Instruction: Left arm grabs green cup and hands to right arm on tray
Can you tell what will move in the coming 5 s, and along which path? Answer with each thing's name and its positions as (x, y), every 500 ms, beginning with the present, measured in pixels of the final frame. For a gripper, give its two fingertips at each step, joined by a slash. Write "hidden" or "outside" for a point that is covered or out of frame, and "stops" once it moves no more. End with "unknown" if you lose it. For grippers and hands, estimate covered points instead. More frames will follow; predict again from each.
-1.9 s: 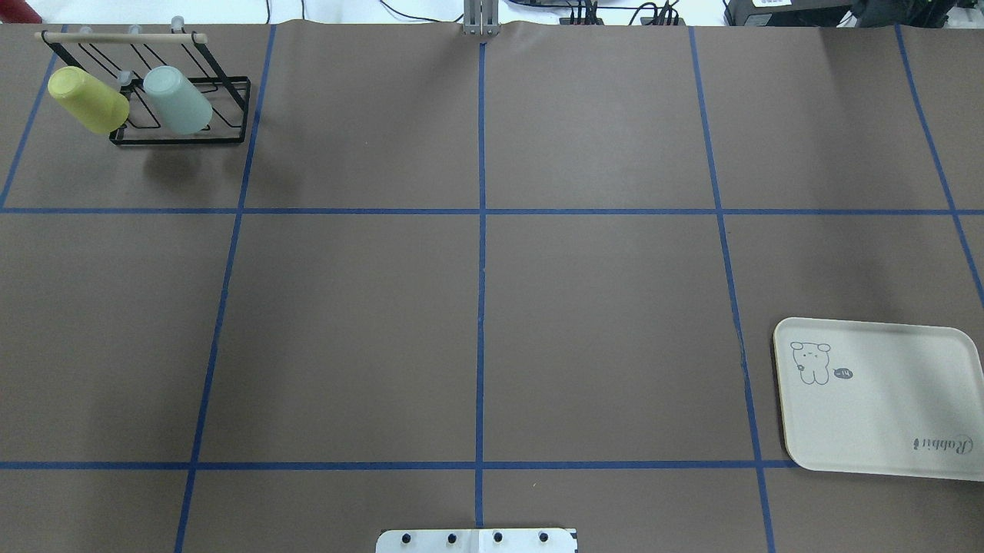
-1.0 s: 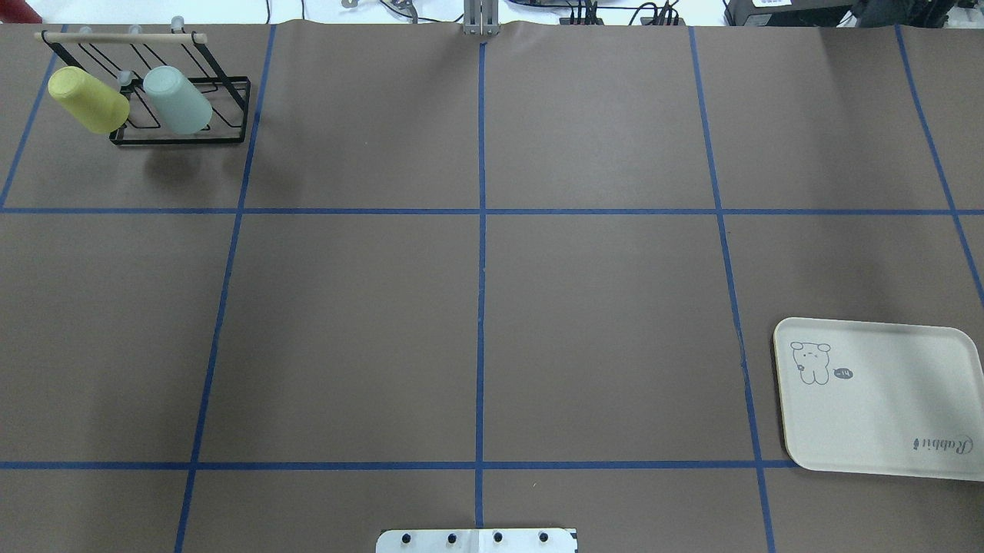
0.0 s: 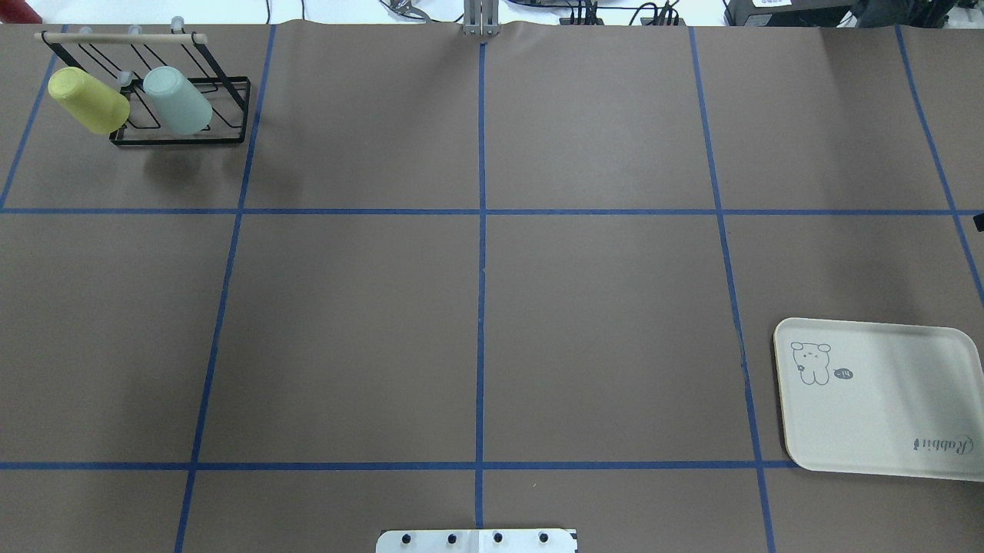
pale green cup: (178, 100) (178, 100) (178, 100) (178, 100) (178, 100) (179, 100) (175, 87) (164, 52) (206, 41) (305, 72) (390, 112)
robot's left gripper: outside (18, 190)/(78, 200) (91, 126)/(151, 135) (124, 98)/(182, 107) (135, 84)/(193, 94) (144, 87)/(200, 97) (154, 82)/(194, 88) (132, 36)/(177, 42) (153, 16)/(202, 12) (277, 75)/(320, 49) (359, 121)/(399, 85)
robot's right gripper: (981, 223)/outside (953, 231)/outside (928, 239)/(978, 223) (922, 242)/(971, 226) (922, 242)/(970, 227) (920, 241)/(969, 225) (915, 233)/(963, 216) (904, 219)/(953, 204) (868, 202)/(917, 195) (787, 177)/(834, 181) (712, 182)/(749, 200)

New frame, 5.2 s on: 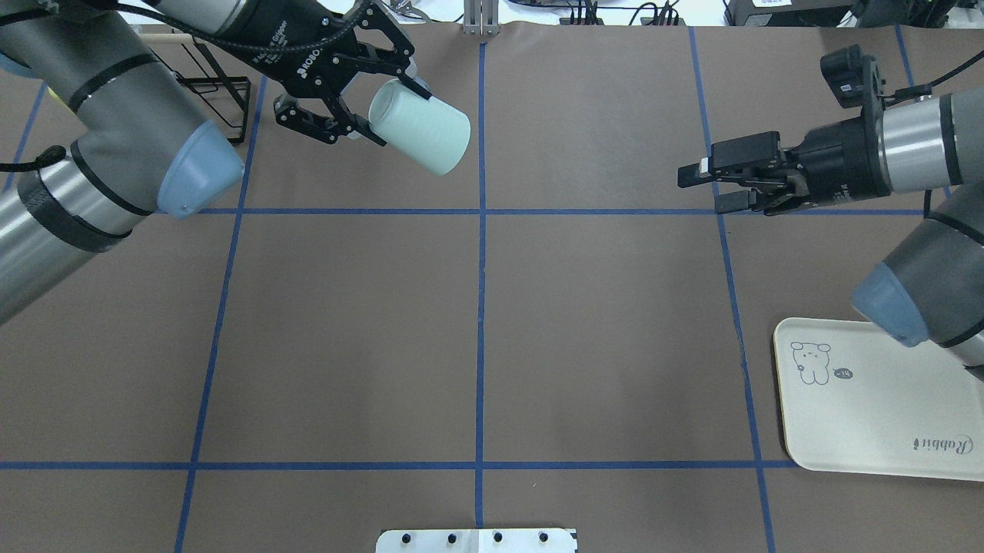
pale green cup: (420, 126) (462, 125) (486, 131) (507, 153) (525, 184) (532, 211) (536, 219) (539, 228) (542, 240) (545, 244) (568, 239)
robot's left gripper: (388, 138)/(426, 98) (431, 143)/(464, 93) (454, 151)/(483, 94) (474, 174)/(503, 116) (495, 205)/(524, 147) (499, 232)/(528, 171) (501, 241)/(532, 179) (504, 245)/(535, 184) (511, 259)/(543, 198) (493, 267)/(539, 177) (429, 223)/(473, 123)
robot's right gripper: (677, 180)/(711, 204) (605, 186)/(622, 227) (594, 174)/(585, 230) (611, 165)/(578, 226) (611, 152)/(570, 216) (615, 151)/(571, 214) (617, 158)/(571, 222) (609, 194)/(569, 245) (586, 223)/(582, 227) (587, 223)/(585, 225) (607, 225)/(605, 227)

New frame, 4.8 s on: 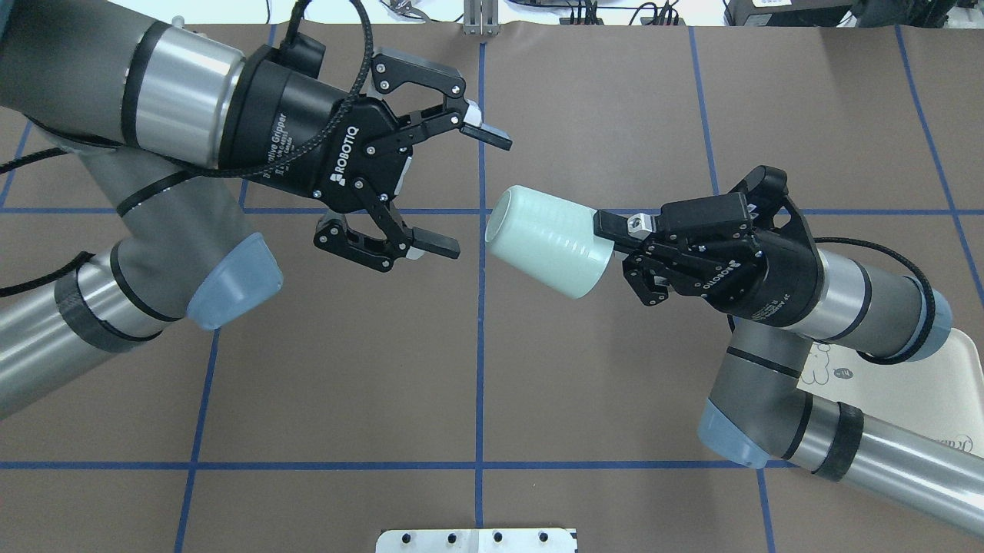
pale green cup: (549, 241) (600, 237) (665, 233) (738, 231) (811, 230) (884, 236) (932, 289) (930, 344) (919, 364) (913, 372) (905, 378)
robot's left gripper: (461, 245)/(507, 147) (355, 170)/(393, 69) (249, 116)/(282, 27) (152, 89)/(179, 13) (85, 76)/(114, 10) (47, 62)/(82, 3) outside/(39, 21) outside outside stops
robot's right gripper: (595, 224)/(593, 226) (640, 220)/(638, 223) (662, 223)/(661, 225) (716, 211)/(717, 212) (821, 221)/(822, 222) (881, 231)/(883, 231) (930, 286)/(932, 286) (916, 343)/(918, 343) (903, 360)/(906, 359) (896, 367)/(899, 367) (890, 376)/(894, 376)

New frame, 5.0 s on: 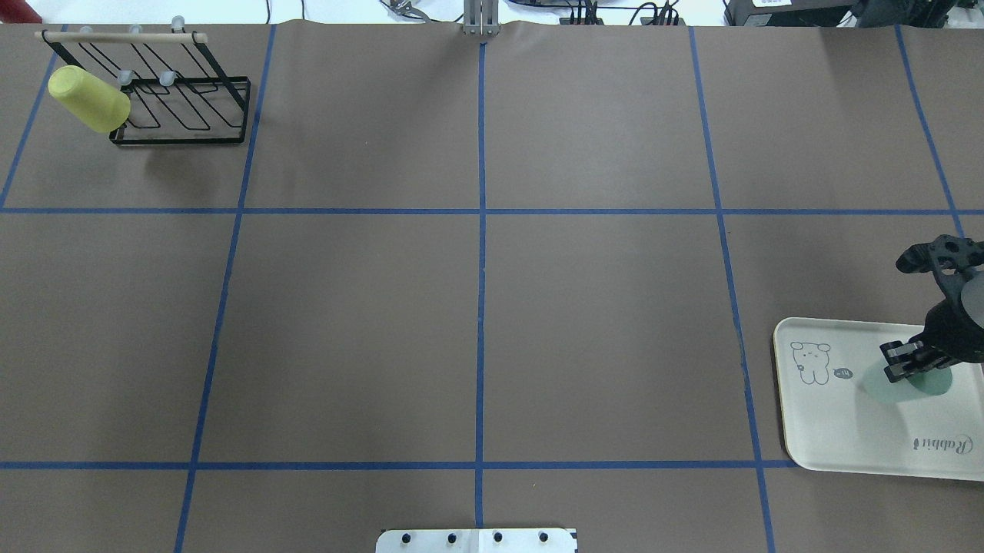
robot's right gripper: (891, 375)/(894, 375) (870, 376)/(915, 369) (909, 307)/(974, 304) outside outside outside outside outside outside outside outside

